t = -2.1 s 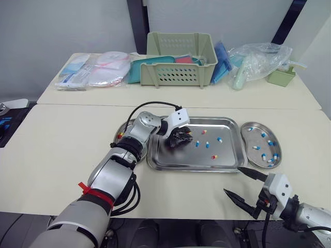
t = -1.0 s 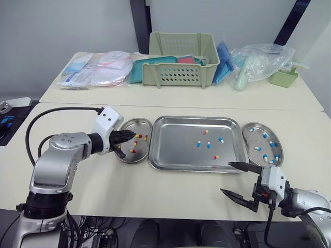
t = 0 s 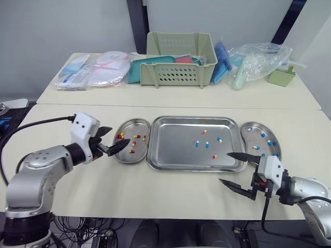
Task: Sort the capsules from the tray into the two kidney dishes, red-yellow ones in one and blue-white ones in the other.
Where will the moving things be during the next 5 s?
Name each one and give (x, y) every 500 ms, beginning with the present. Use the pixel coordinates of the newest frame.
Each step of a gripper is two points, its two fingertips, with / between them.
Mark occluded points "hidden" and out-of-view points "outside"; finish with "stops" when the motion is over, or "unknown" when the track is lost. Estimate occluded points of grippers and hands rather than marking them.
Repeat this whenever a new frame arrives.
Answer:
left gripper: (112, 128)/(130, 139) (63, 149)/(84, 159) (90, 154)/(108, 169) (117, 159)/(132, 179) (145, 164)/(156, 189) (150, 163)/(162, 187) (152, 164)/(163, 188) (153, 162)/(166, 185) stops
right gripper: (227, 154)/(219, 179) (294, 148)/(279, 167) (295, 157)/(281, 177) (296, 165)/(283, 186) (296, 174)/(284, 196) (223, 147)/(214, 169) (203, 138)/(192, 151) (194, 142)/(188, 148) (195, 142)/(192, 145) (199, 144)/(197, 147) (206, 149)/(204, 152)

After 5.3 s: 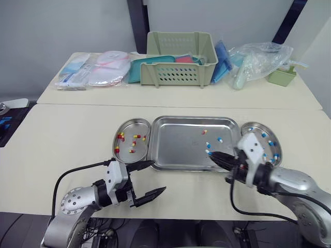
blue-white capsule: (208, 152) (249, 153) (272, 154) (270, 156) stops
left gripper: (156, 162)/(167, 187) (158, 164)/(167, 191) (157, 162)/(166, 189) (151, 155)/(162, 179) (114, 152)/(130, 170) (59, 160)/(81, 171) (57, 171)/(78, 181) (70, 169)/(90, 181) (94, 162)/(112, 177) (167, 142)/(177, 163) (184, 146)/(193, 163)
right gripper: (210, 152)/(208, 155) (251, 154)/(248, 157) (275, 154)/(269, 159) (277, 149)/(262, 159) (291, 150)/(272, 165) (310, 160)/(293, 177) (301, 166)/(285, 184) (278, 167)/(263, 187) (252, 168)/(239, 188) (249, 171)/(236, 191) (250, 172)/(235, 191)

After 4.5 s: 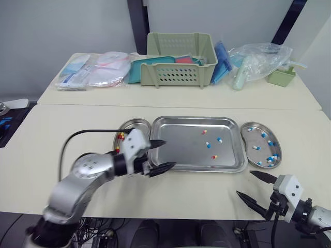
red-yellow capsule: (214, 157) (214, 157) (214, 157) (214, 157) hidden hidden hidden hidden hidden hidden (122, 145)
left gripper: (167, 142)/(177, 163) (184, 146)/(193, 163) (202, 149)/(208, 163) (216, 153)/(221, 163) (218, 157)/(219, 160) (197, 141)/(198, 144) (171, 135)/(175, 139) (144, 132)/(154, 137) (121, 130)/(135, 136) (102, 136)/(122, 144) (59, 161)/(83, 167)
right gripper: (249, 171)/(236, 191) (250, 172)/(235, 191) (250, 173)/(235, 191) (251, 174)/(234, 192) (250, 175)/(233, 192) (236, 166)/(223, 188) (224, 162)/(214, 186) (213, 159)/(205, 185) (205, 156)/(199, 182) (227, 153)/(217, 177) (298, 158)/(280, 174)

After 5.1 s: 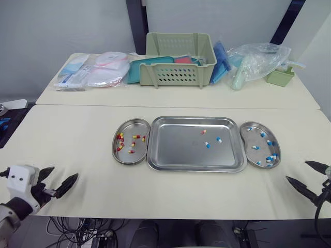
blue-white capsule: (208, 145) (208, 145) (208, 145) (208, 145) (208, 145) (208, 145) (208, 145) (240, 146) (259, 147) hidden (266, 160)
left gripper: (55, 167)/(78, 174) (94, 167)/(111, 183) (132, 167)/(144, 193) (139, 164)/(151, 190) (145, 160)/(157, 186) (149, 160)/(161, 186) (149, 162)/(161, 188) (155, 163)/(164, 194) (161, 162)/(168, 196) (141, 157)/(152, 184) (64, 159)/(84, 171)
right gripper: (304, 161)/(285, 176) (313, 172)/(293, 186) (322, 182)/(302, 195) (271, 167)/(255, 179) (220, 151)/(209, 162) (214, 140)/(200, 149) (209, 144)/(206, 147) (241, 146)/(239, 148) (265, 148)/(258, 150) (278, 151)/(261, 157) (298, 165)/(284, 184)

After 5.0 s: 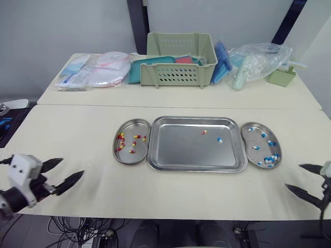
left gripper: (64, 159)/(84, 171) (50, 171)/(71, 180) (59, 167)/(80, 177) (51, 185)/(74, 192) (102, 151)/(119, 166) (164, 125)/(179, 141) (187, 127)/(199, 138) (202, 129)/(210, 136) (207, 130)/(210, 134) (188, 119)/(190, 121) (144, 124)/(146, 126)
right gripper: (298, 165)/(284, 184) (306, 177)/(295, 196) (296, 168)/(283, 189) (252, 161)/(238, 180) (249, 159)/(235, 178) (241, 156)/(226, 174) (240, 159)/(223, 176) (239, 161)/(222, 177) (238, 161)/(221, 177) (235, 161)/(219, 179) (219, 155)/(208, 180)

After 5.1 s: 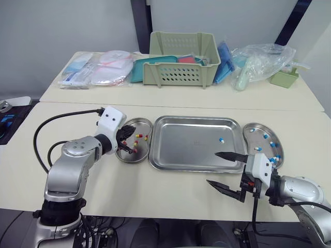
left gripper: (134, 127)/(136, 128) (126, 126)/(135, 130) (117, 129)/(132, 136) (97, 133)/(117, 143) (50, 165)/(74, 171) (49, 177)/(71, 185) (107, 164)/(121, 185) (138, 167)/(149, 191) (143, 166)/(154, 191) (147, 166)/(159, 192) (149, 166)/(160, 191)
right gripper: (215, 153)/(206, 180) (213, 150)/(205, 175) (221, 148)/(214, 173) (240, 146)/(230, 168) (302, 156)/(286, 172) (317, 165)/(299, 179) (320, 172)/(302, 186) (321, 178)/(303, 194) (248, 155)/(234, 175) (230, 139)/(217, 148) (223, 136)/(215, 142)

